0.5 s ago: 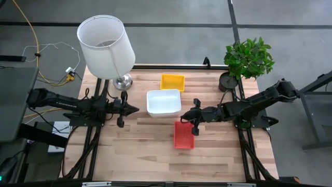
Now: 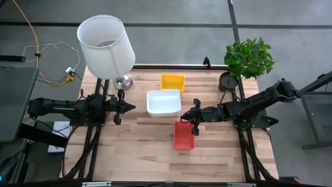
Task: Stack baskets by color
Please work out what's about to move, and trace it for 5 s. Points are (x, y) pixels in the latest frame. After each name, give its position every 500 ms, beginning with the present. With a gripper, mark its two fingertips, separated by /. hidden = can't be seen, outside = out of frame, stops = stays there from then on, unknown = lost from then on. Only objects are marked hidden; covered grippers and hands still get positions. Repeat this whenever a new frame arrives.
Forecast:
robot's right gripper: (181, 117)/(181, 117) (181, 117)/(181, 117) (181, 117)/(181, 117) (196, 109)/(196, 109) (206, 97)/(206, 97) (206, 101)/(206, 101) (205, 103)/(205, 103) stops

